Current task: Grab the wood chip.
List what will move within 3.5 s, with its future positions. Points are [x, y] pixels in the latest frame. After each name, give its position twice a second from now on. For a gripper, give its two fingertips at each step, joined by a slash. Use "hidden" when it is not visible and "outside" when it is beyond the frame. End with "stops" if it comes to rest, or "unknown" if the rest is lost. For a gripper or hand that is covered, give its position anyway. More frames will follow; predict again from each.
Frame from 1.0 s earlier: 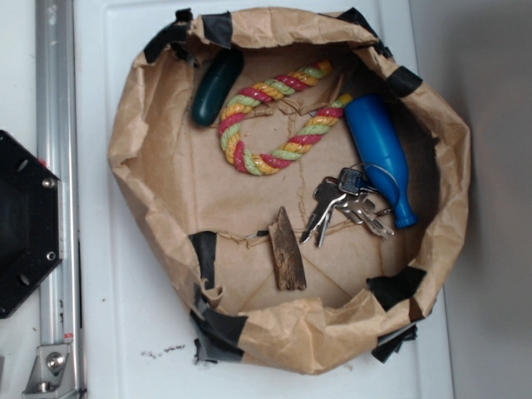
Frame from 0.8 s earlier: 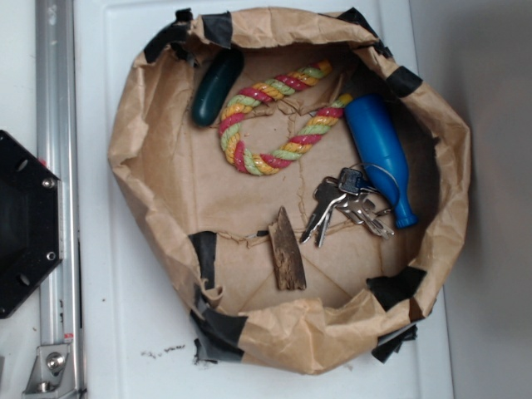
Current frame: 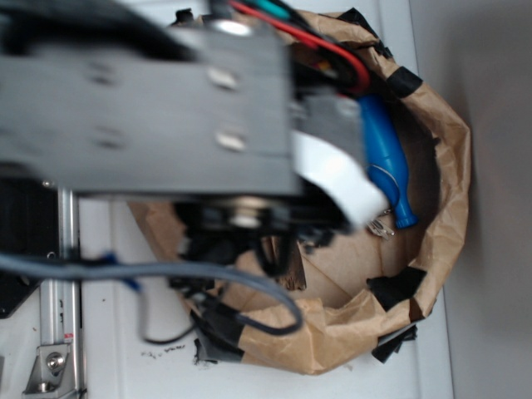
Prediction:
bunch of metal keys: [348, 204] hidden [348, 204] hidden [350, 205] [353, 206] [356, 207] [359, 208]
black robot gripper: [237, 104]/[245, 195] [292, 139]/[290, 223] [331, 71]/[334, 154] [301, 180]/[297, 248] [280, 204]/[276, 260] [271, 195]/[269, 240] [261, 186]/[261, 220] [254, 179]/[255, 204]

